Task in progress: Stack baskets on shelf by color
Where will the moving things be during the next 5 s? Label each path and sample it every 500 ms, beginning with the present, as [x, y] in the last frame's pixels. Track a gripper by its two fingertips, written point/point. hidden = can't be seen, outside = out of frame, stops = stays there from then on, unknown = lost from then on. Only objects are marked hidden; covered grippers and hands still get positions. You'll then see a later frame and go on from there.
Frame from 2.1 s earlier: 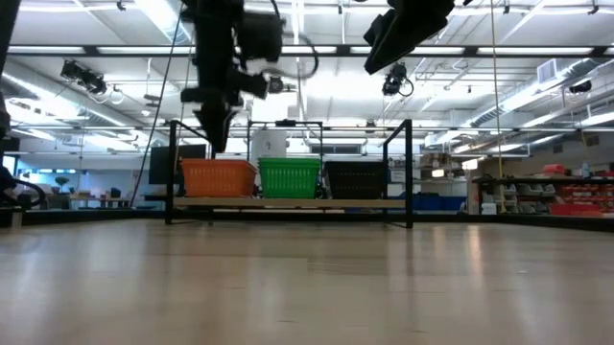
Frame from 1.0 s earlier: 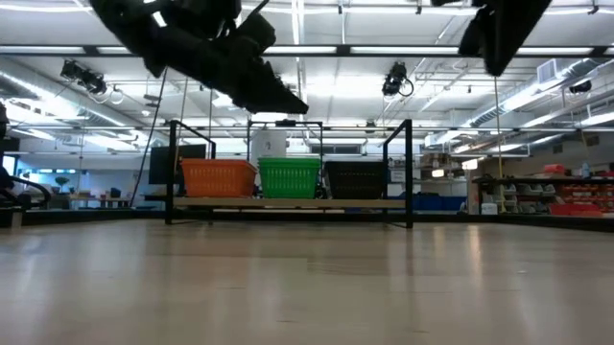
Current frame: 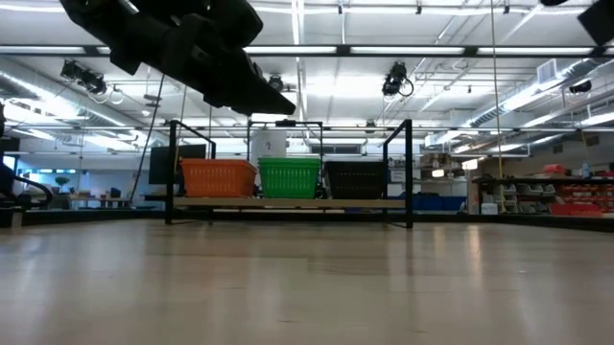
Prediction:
orange plastic basket: hidden hidden hidden hidden hidden [349, 174] [345, 170] [344, 159] [284, 86] [242, 104] [234, 129]
robot's left gripper: [292, 109]/[291, 108] [289, 111]/[288, 110] [284, 107]/[283, 106] [276, 116]/[276, 116] [267, 130]/[265, 129] [266, 130]/[264, 129] [262, 138]/[259, 137] [273, 110]/[271, 110] [254, 37]/[252, 38] [238, 59]/[238, 60] [235, 66]/[236, 65]
robot's right gripper: outside outside outside [556, 204]/[554, 204] [402, 194]/[403, 194] [358, 153]/[358, 153] [357, 153]/[358, 153] [357, 144]/[358, 144] [307, 70]/[308, 70] [255, 96]/[255, 97] [247, 121]/[247, 121]

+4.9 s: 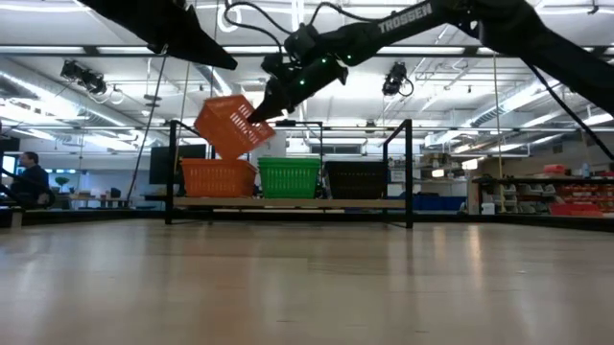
orange plastic basket: [233, 127] [239, 138] [231, 149] [231, 149] [231, 149] [231, 149] [233, 149] [236, 149] stops
robot's left gripper: [235, 65]/[236, 65] [235, 66]/[235, 65] [233, 69]/[234, 68] [231, 73]/[232, 73] [221, 91]/[224, 94] [224, 106]/[227, 109] [214, 107]/[216, 108] [206, 131]/[201, 135] [221, 131]/[215, 137] [218, 137]/[213, 143] [218, 148]/[217, 148]
robot's right gripper: [247, 118]/[247, 118] [252, 128]/[252, 129] [249, 125]/[252, 125] [252, 112]/[259, 110] [300, 123]/[303, 126] [322, 135]/[322, 142] [380, 167]/[378, 174] [378, 162]/[374, 170] [381, 168]/[376, 176] [381, 163]/[375, 172] [383, 162]/[376, 172]

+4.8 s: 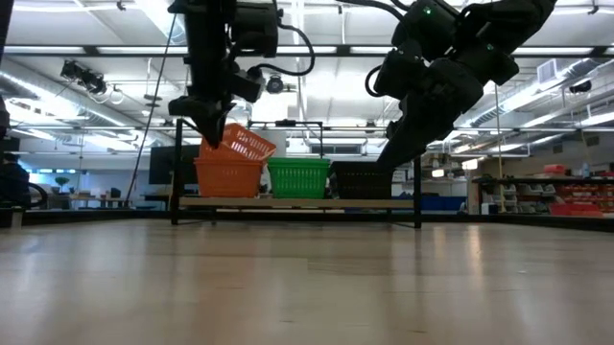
orange plastic basket: [236, 148] [241, 143] [238, 154] [228, 172] [229, 174] [230, 174] [231, 174] [230, 175] stops
robot's left gripper: [218, 144]/[216, 147] [223, 140]/[223, 141] [228, 136]/[228, 137] [225, 149]/[225, 152] [231, 148]/[232, 151] [229, 171]/[230, 174] [231, 173]/[230, 174] [223, 173]/[222, 174] [221, 174]/[220, 174] stops

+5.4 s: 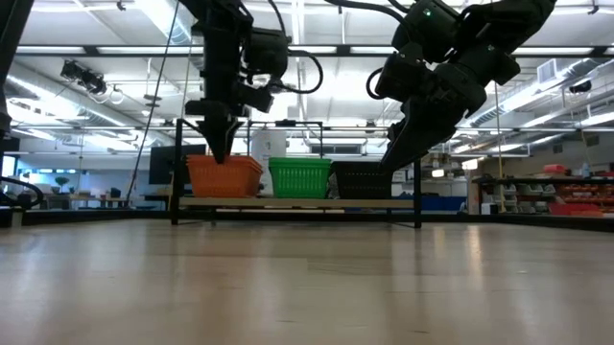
robot's left gripper: [225, 160]/[221, 163] [256, 137]/[253, 139] [284, 142]/[282, 144] [293, 157]/[293, 158] [289, 174]/[288, 176] [282, 178]/[280, 178] [288, 174]/[287, 176] [286, 173]/[285, 174] [288, 163]/[288, 164] [298, 154]/[297, 154] [314, 109]/[314, 109]
robot's right gripper: [386, 167]/[379, 175] [387, 167]/[380, 175] [416, 172]/[403, 183] [416, 169]/[404, 182] [419, 170]/[406, 182] [419, 171]/[406, 182] [419, 171]/[406, 182] [419, 171]/[406, 182] [425, 169]/[410, 182] [424, 175]/[411, 185] [407, 117]/[403, 124]

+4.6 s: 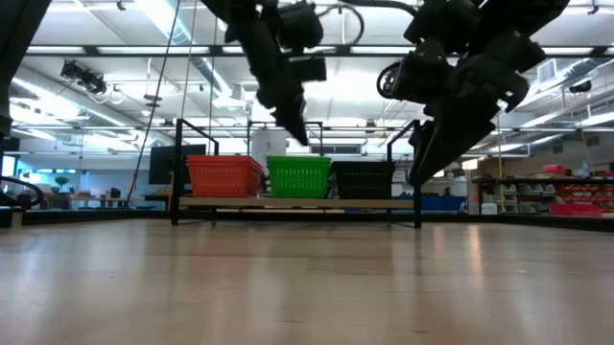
robot's left gripper: [305, 145]/[305, 146] [308, 97]/[308, 97] [223, 75]/[223, 75] [182, 82]/[182, 82] [170, 81]/[170, 81] stops
robot's right gripper: [424, 178]/[412, 187] [411, 105]/[408, 111] [446, 81]/[446, 82] [473, 73]/[473, 73] [481, 88]/[480, 88] [487, 79]/[486, 79] stops

